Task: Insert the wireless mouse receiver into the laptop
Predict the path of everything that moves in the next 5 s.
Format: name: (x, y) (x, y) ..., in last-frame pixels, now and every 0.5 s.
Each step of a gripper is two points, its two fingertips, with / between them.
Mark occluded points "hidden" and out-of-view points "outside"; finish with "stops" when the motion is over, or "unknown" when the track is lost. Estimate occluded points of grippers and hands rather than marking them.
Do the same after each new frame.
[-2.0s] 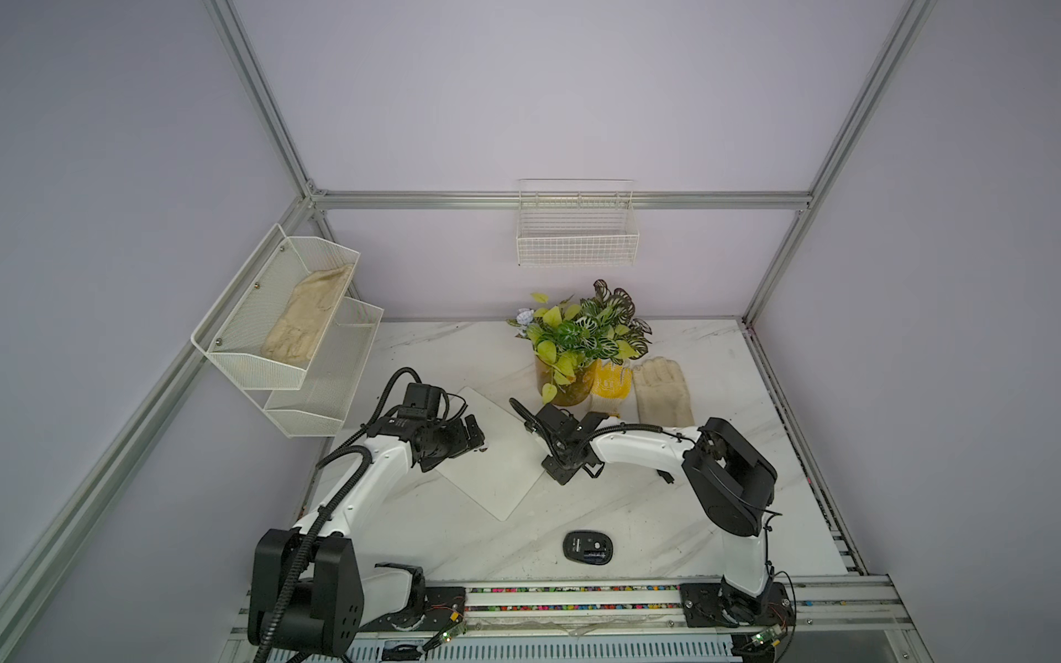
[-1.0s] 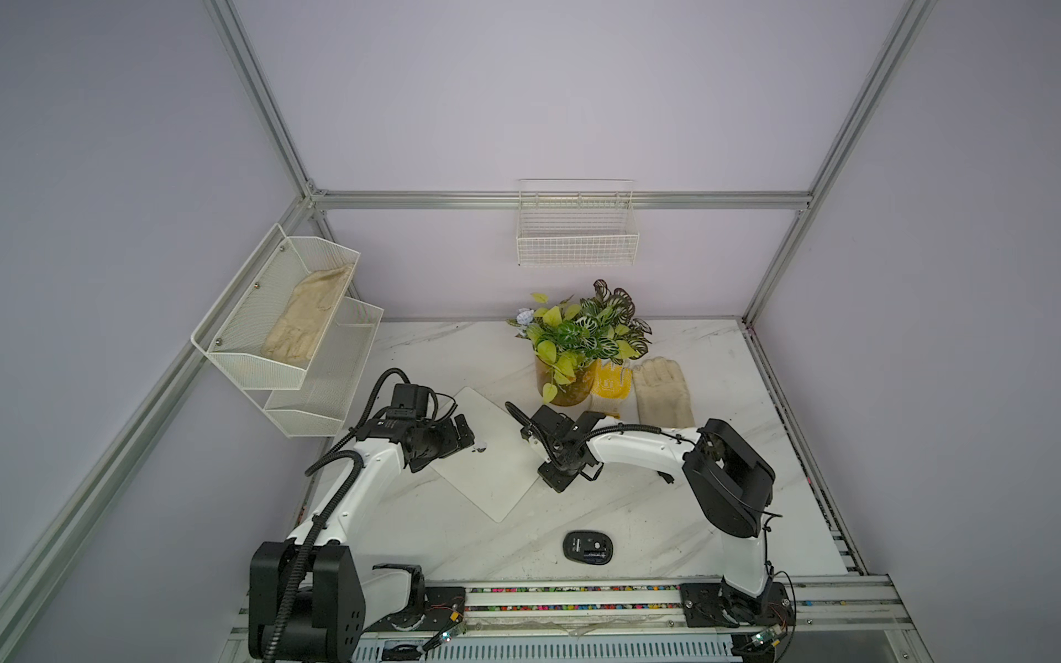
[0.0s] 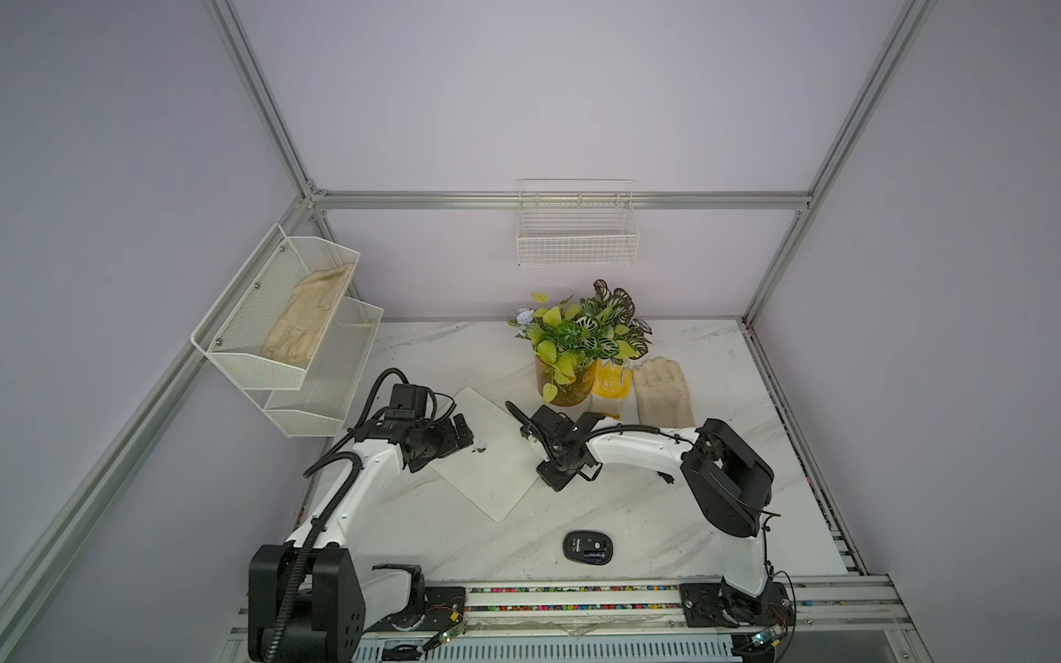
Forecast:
robot's right gripper: (550, 479)/(555, 474) (550, 476)/(555, 471) (551, 473)/(556, 468) (548, 474)/(553, 469) (548, 475)/(553, 470) (545, 472)/(549, 467) (544, 471)/(548, 466) (544, 470)/(548, 465) (542, 466)/(546, 461) stops

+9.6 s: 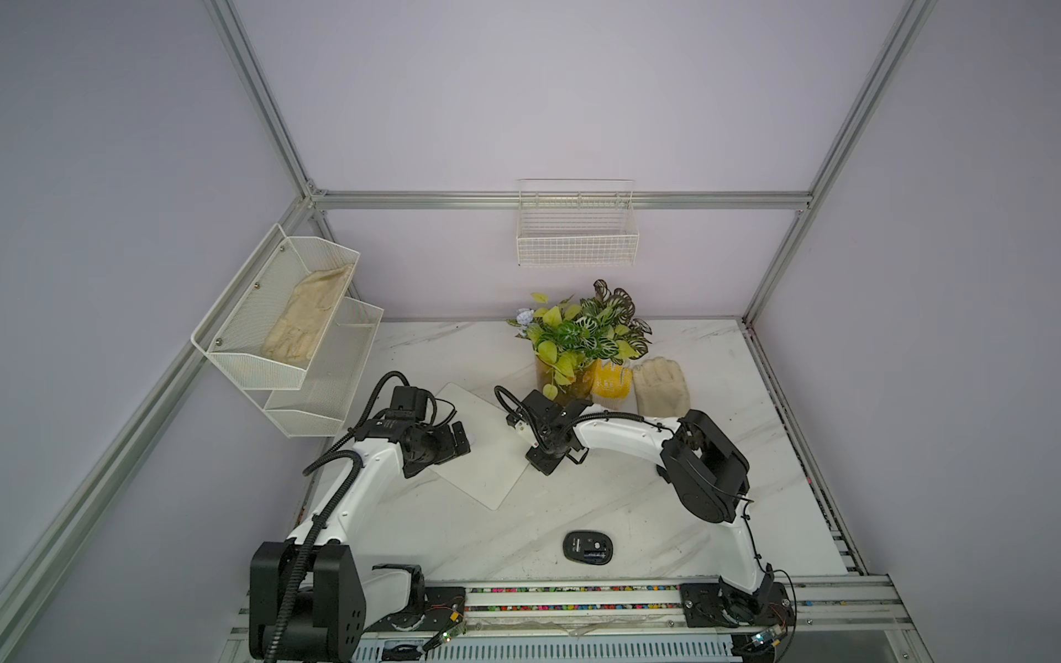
robot's left gripper: (429, 461)/(468, 445) (429, 461)/(468, 445) (429, 461)/(468, 445) (429, 461)/(468, 444) (429, 461)/(468, 444) (429, 461)/(468, 444) (428, 461)/(467, 444) (434, 440)/(474, 426) (433, 392)/(472, 382) (422, 390)/(456, 379) (424, 395)/(451, 383)
robot's right gripper: (539, 462)/(543, 457) (539, 460)/(543, 455) (537, 460)/(541, 455) (536, 459)/(540, 454) (533, 457)/(537, 452) (532, 456)/(536, 451) (523, 468)/(526, 462) (556, 455)/(561, 450) (568, 449)/(574, 446) (558, 449)/(564, 445) (556, 449)/(561, 445)

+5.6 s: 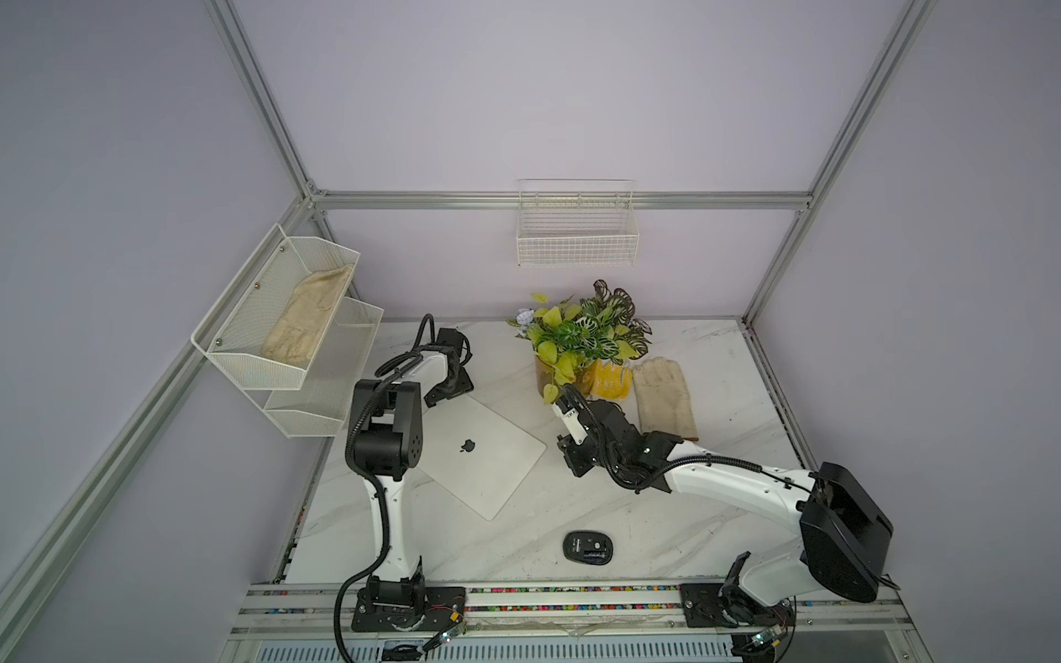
silver laptop: (467, 446) (468, 467) stops
small black USB receiver: (557, 441) (551, 483) (534, 527) (518, 533) (512, 525) (510, 517) stops
robot's left gripper: (438, 404)/(464, 393) (453, 419)/(487, 407) (433, 415)/(470, 399) stops
robot's right gripper: (559, 445)/(564, 441) (565, 487)/(570, 483) (532, 543)/(537, 537) (530, 544)/(535, 539) (528, 533)/(534, 529) (524, 528)/(530, 524) (524, 526)/(530, 522) (525, 522)/(531, 518) stops

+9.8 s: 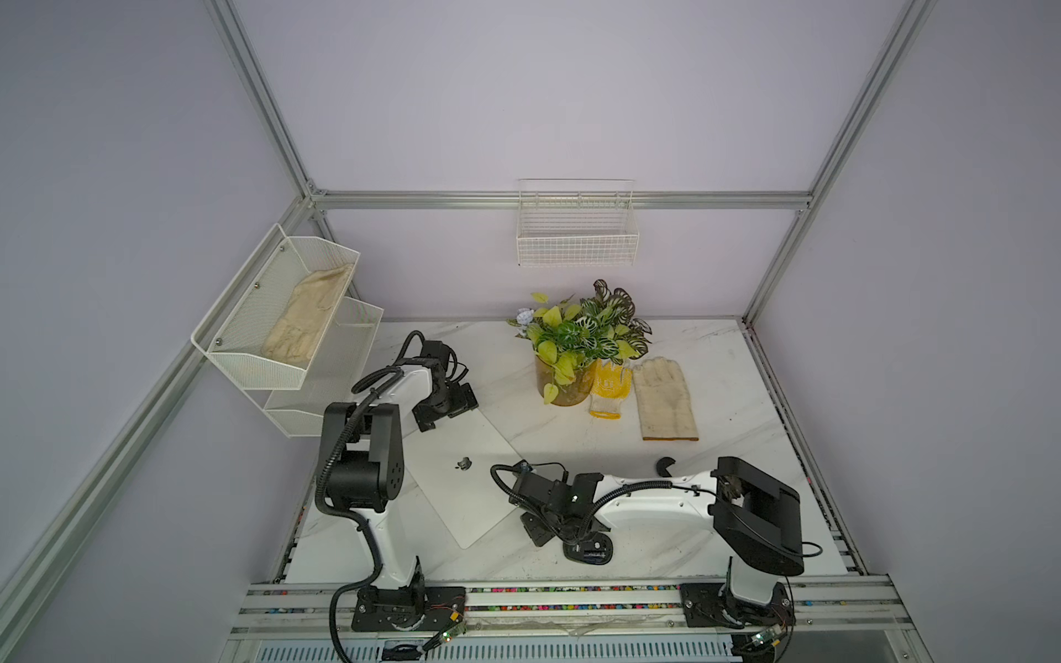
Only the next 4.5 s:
small black USB receiver: (521, 517) (512, 511) (515, 504) (527, 508) (515, 492) (533, 465) (537, 462) (537, 462) hidden hidden
robot's left gripper: (437, 425)/(472, 408) (437, 425)/(472, 408) (436, 425)/(471, 409) (436, 425)/(471, 409) (435, 426)/(471, 409) (442, 430)/(478, 415) (446, 435)/(482, 417) (514, 401)/(546, 431) (570, 496)/(565, 547) (573, 512)/(569, 557)
robot's right gripper: (535, 519)/(537, 518) (526, 511)/(528, 510) (524, 505)/(526, 503) (537, 510)/(540, 508) (526, 492)/(528, 490) (544, 464)/(547, 462) (551, 461)/(559, 457) (608, 415)/(637, 422) (644, 424)/(671, 441) (643, 425)/(670, 442)

